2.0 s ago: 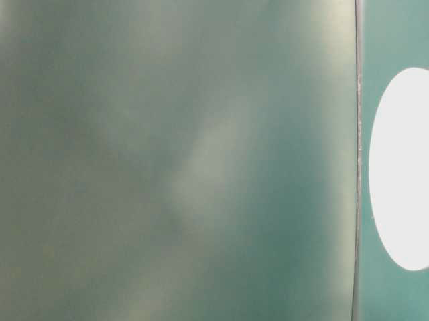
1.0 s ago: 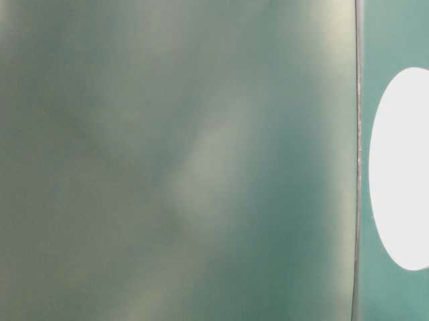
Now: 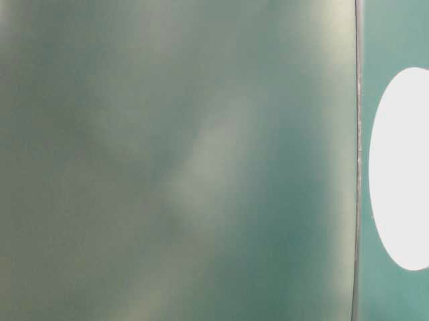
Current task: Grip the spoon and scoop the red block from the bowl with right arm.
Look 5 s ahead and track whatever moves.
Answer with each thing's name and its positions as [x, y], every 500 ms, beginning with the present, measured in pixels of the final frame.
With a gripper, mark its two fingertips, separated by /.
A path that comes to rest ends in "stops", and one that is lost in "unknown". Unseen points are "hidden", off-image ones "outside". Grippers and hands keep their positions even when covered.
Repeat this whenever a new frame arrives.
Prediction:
red plastic spoon: hidden hidden hidden hidden [369, 8] [305, 11] [287, 20] [285, 38] [315, 53] [351, 71] [370, 79]
black robot gripper: outside outside outside outside outside outside outside outside [283, 5]/[279, 14] [304, 31]/[300, 40] [324, 46]/[319, 55]

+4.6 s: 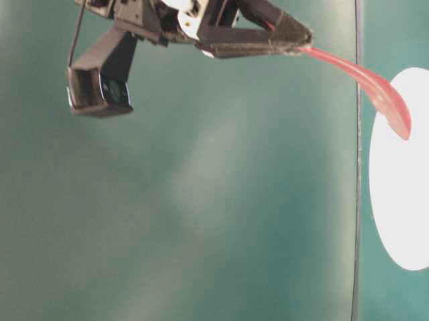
red plastic spoon: [359, 75] [373, 80] [387, 85] [398, 89] [405, 105] [405, 137] [401, 156] [400, 162] [399, 165] [397, 165] [390, 160]
small orange-red block: hidden hidden hidden hidden hidden hidden [428, 223] [428, 225] [428, 226] [426, 228] [424, 238]
black robot gripper: [310, 37]/[306, 47] [327, 48]/[323, 57] [344, 59]/[340, 67] [360, 65]/[356, 73] [370, 82]/[366, 89] [368, 111]/[365, 117] [365, 128]/[363, 133] [364, 133]/[362, 137] [364, 134]/[362, 138] [362, 131]/[359, 135] [352, 118]/[348, 123]

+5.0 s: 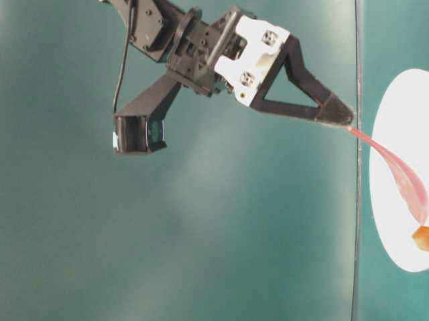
red plastic spoon: [390, 160] [369, 136] [348, 112] [327, 87] [323, 51] [352, 46] [372, 59] [390, 74] [400, 85] [405, 95] [406, 120]
black robot gripper: [352, 118]/[349, 123] [329, 93]/[326, 99] [307, 67]/[303, 74] [285, 42]/[280, 50] [278, 7]/[274, 15] [304, 7]/[299, 16] [325, 25]/[320, 33] [345, 46]/[341, 53] [357, 61]/[354, 68] [363, 72]/[360, 79] [367, 95]/[364, 102]

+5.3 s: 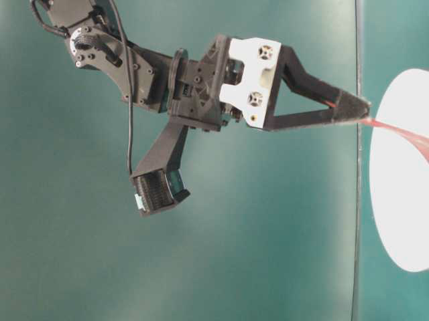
red plastic spoon: [406, 135] [403, 146] [399, 157] [396, 166] [394, 176] [409, 171] [407, 155] [409, 151] [413, 126] [394, 123] [361, 136]
small orange-red block: hidden hidden hidden [425, 241] [420, 244] [427, 234] [424, 214] [423, 206] [425, 179] [402, 175] [365, 186]
black robot gripper: [369, 109]/[366, 115] [365, 116]/[362, 122] [361, 124]/[358, 128] [357, 130]/[355, 134] [357, 137]/[354, 141] [374, 133]/[371, 138] [375, 111]/[372, 117] [382, 103]/[377, 110] [390, 77]/[384, 85] [374, 71]/[367, 79] [342, 81]/[335, 88]

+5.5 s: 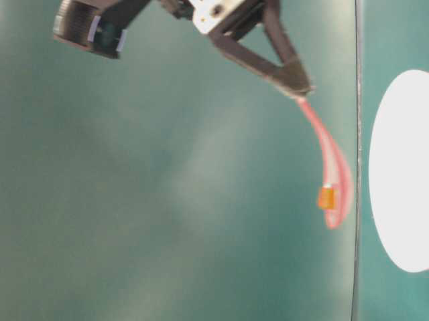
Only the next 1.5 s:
red plastic spoon: [328, 150] [272, 138] [249, 140] [249, 140]
small orange-red block: [328, 198] [272, 187] [249, 188] [249, 188]
black robot gripper: [310, 90]/[304, 96] [254, 80]/[248, 86] [233, 82]/[227, 87] [233, 82]/[227, 87]

